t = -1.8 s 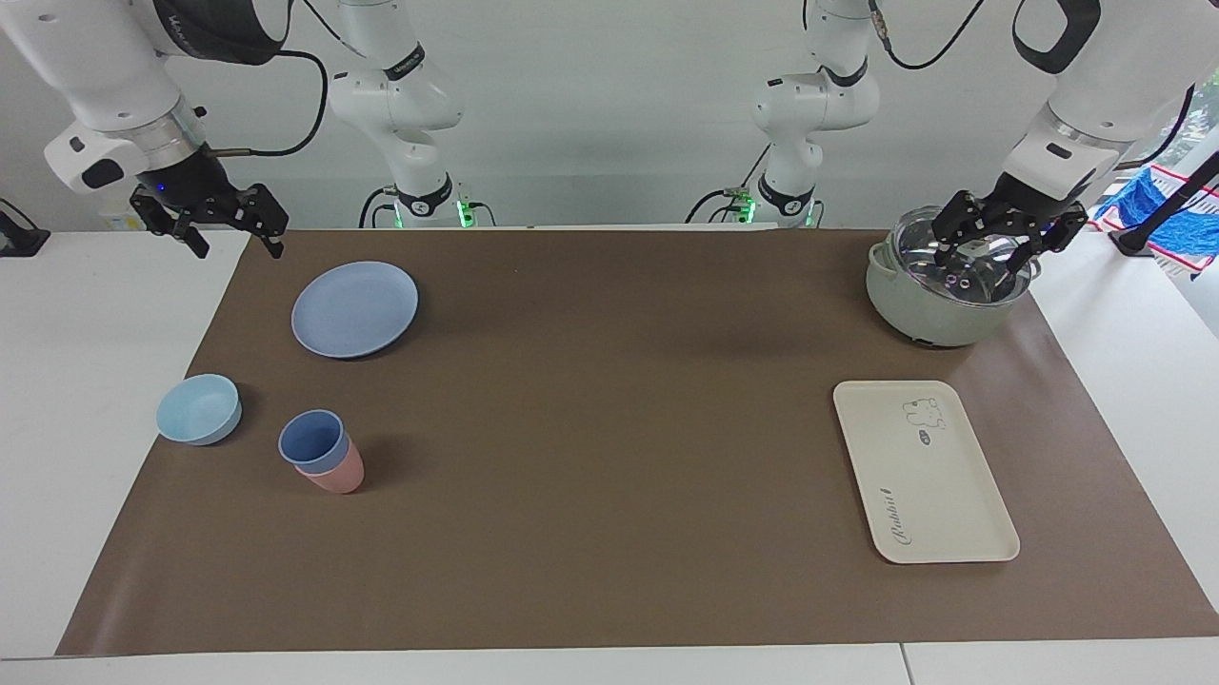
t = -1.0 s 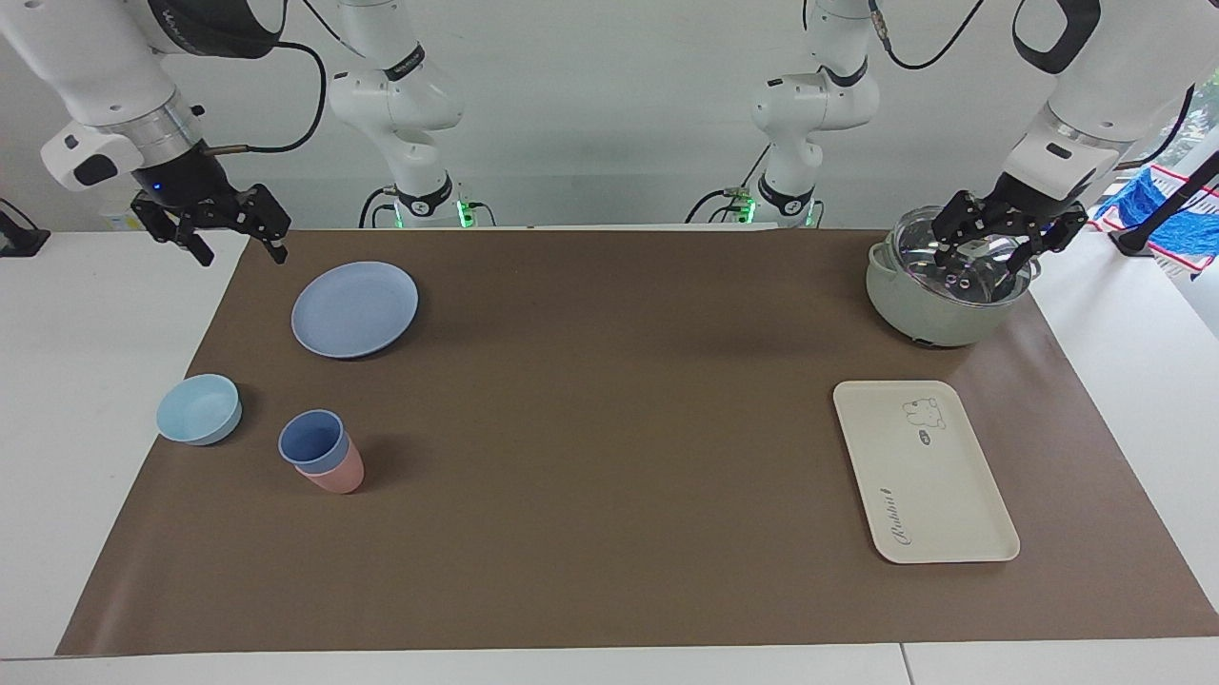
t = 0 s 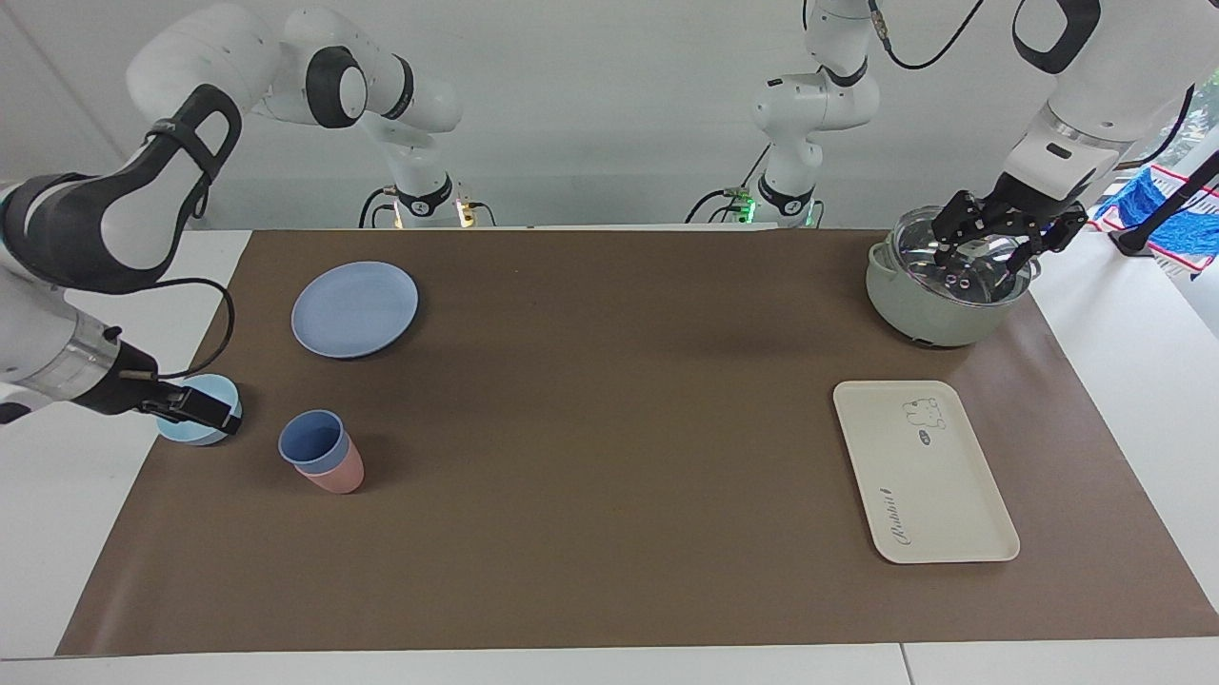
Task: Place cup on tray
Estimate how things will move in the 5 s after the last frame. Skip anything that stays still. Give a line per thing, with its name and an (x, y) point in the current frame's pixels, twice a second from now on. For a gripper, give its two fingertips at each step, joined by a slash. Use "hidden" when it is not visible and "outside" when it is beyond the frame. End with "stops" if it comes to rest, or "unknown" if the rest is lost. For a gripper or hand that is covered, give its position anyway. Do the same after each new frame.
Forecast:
robot's right gripper: (183, 419)/(235, 429) (206, 446)/(248, 462) (214, 469)/(241, 497) (266, 477)/(290, 509) (287, 473)/(308, 508) (295, 466)/(316, 502) (314, 463)/(334, 501) (322, 455)/(342, 492) (325, 451)/(343, 487) (335, 453)/(349, 483) (341, 447)/(351, 480)

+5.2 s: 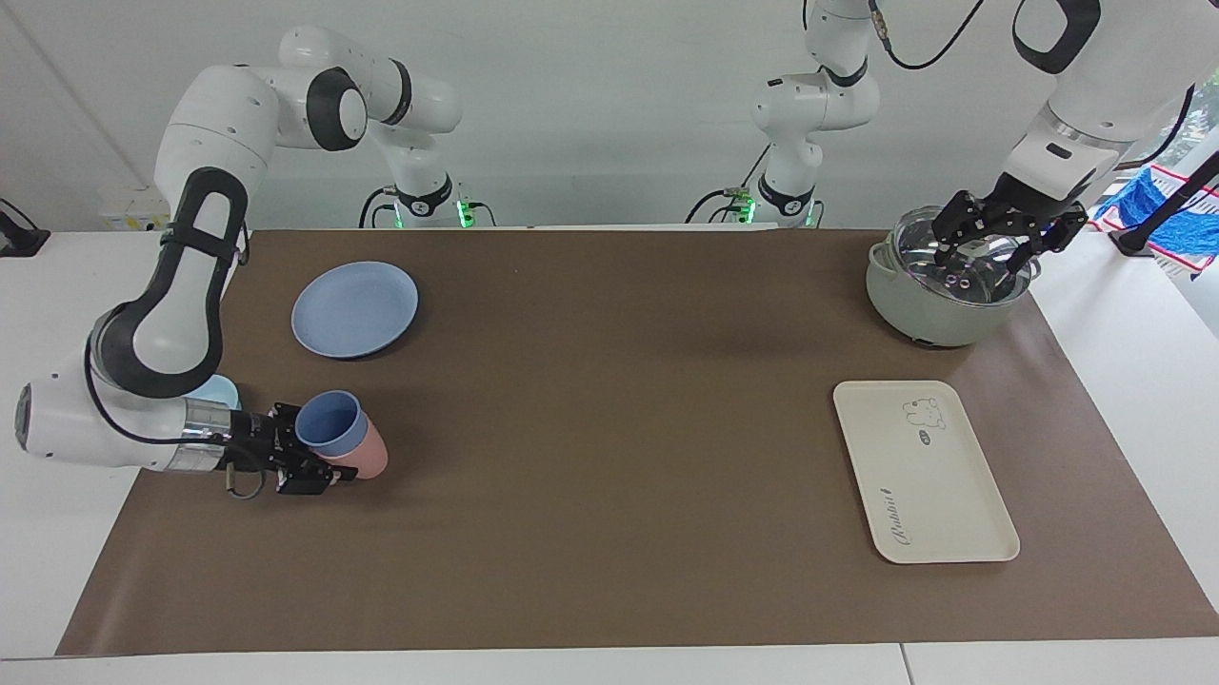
blue cup: (339, 430) (430, 386) (513, 355) (624, 334) (684, 314) (690, 313) (693, 314) (695, 316) (702, 302) (714, 266) (805, 277)
pink cup: (350, 443) (442, 403) (523, 372) (627, 354) (685, 335) (690, 333) (693, 335) (695, 337) (688, 343) (677, 348) (573, 374)
robot's left gripper: (944, 262)/(1011, 267) (944, 262)/(1011, 267) (944, 262)/(1011, 267) (928, 263)/(994, 264) (779, 272)/(838, 263) (715, 303)/(772, 293) (702, 316)/(745, 308) (715, 319)/(725, 317) (722, 308)/(724, 308) (733, 265)/(736, 264) (822, 254)/(825, 254)
robot's right gripper: (349, 437)/(359, 472) (438, 395)/(447, 431) (519, 363)/(527, 401) (623, 344)/(629, 382) (679, 321)/(685, 358) (679, 323)/(685, 359) (680, 325)/(686, 361) (683, 324)/(689, 360) (683, 327)/(688, 362) (678, 330)/(682, 366) (581, 369)/(581, 409)

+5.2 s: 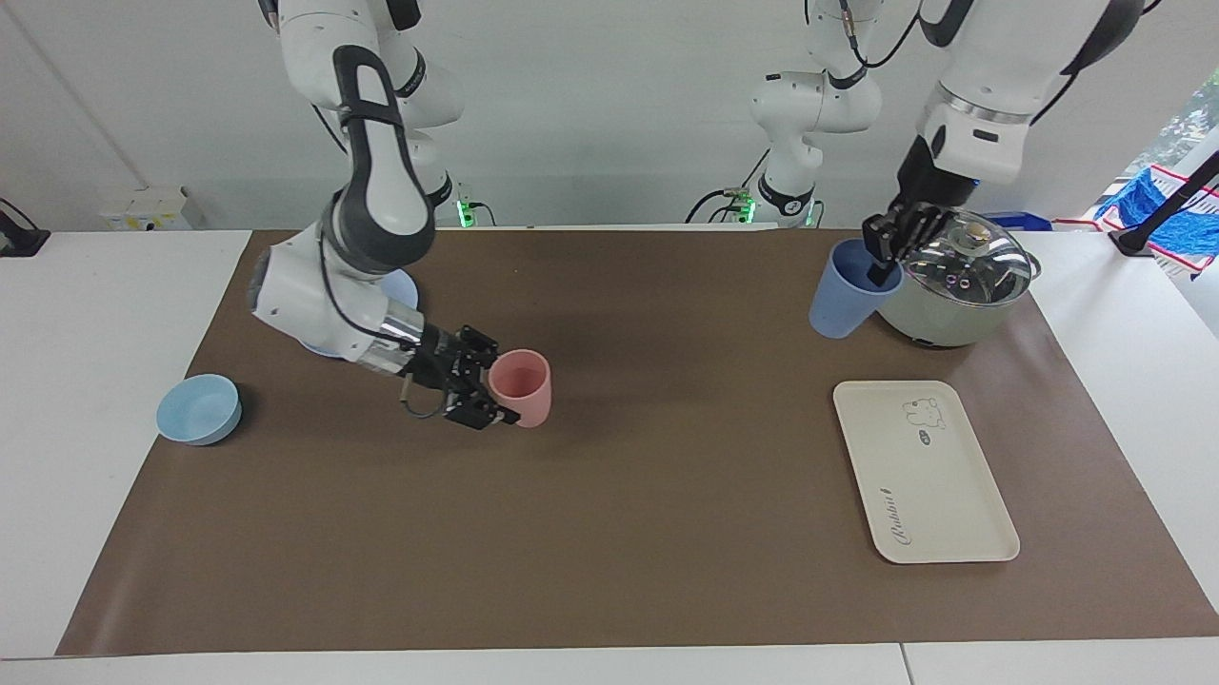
blue cup: (851, 289) (920, 373) (930, 416) (928, 426) stops
pink cup: (520, 386) (403, 389) (351, 402) (334, 422) (324, 439) stops
robot's left gripper: (878, 280)/(881, 280) (959, 373)/(961, 372) (954, 415)/(955, 415) (950, 430)/(952, 429) (936, 429)/(964, 423) (917, 352)/(977, 353) (904, 279)/(971, 284) (945, 264)/(1012, 270) (937, 277)/(1000, 276) stops
robot's right gripper: (518, 378)/(517, 417) (401, 377)/(397, 416) (346, 396)/(343, 436) (330, 413)/(329, 454) (315, 435)/(315, 476) (319, 436)/(320, 476) (313, 432)/(315, 480) (283, 418)/(283, 467) (246, 359)/(271, 395) (251, 261)/(289, 286) (229, 212)/(292, 220)

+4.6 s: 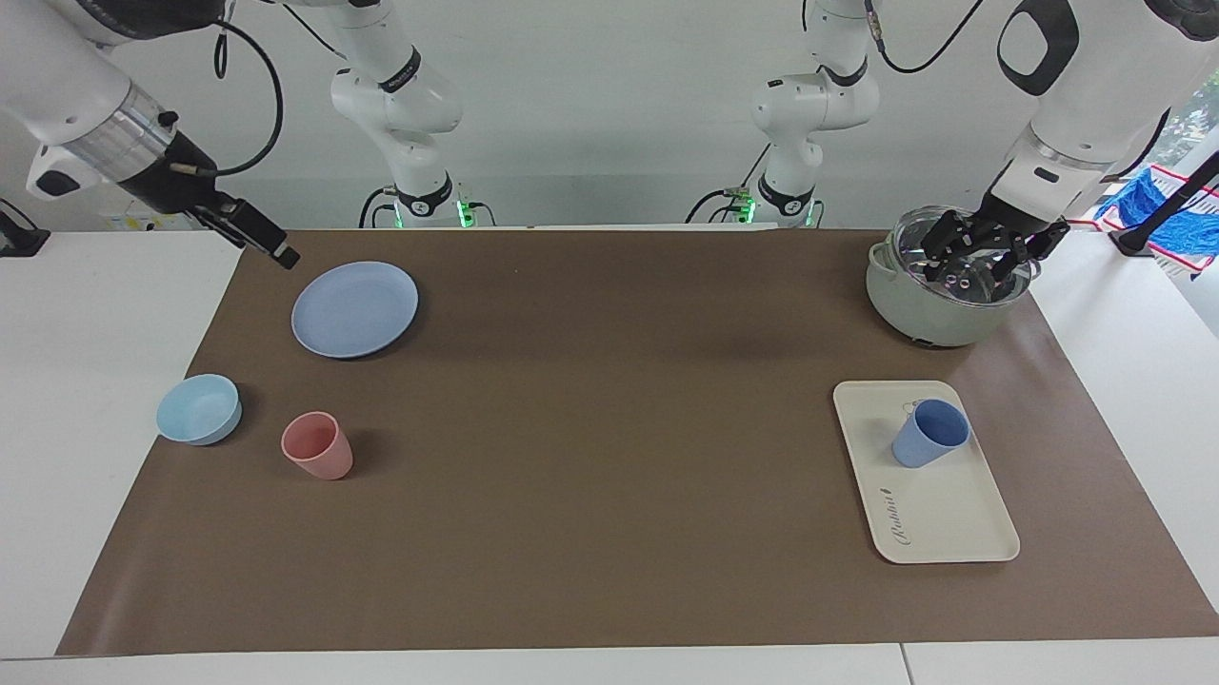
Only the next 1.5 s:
robot's right gripper: (248, 243)/(293, 262) (228, 222)/(290, 229) (250, 255)/(313, 258) (246, 257)/(309, 260)

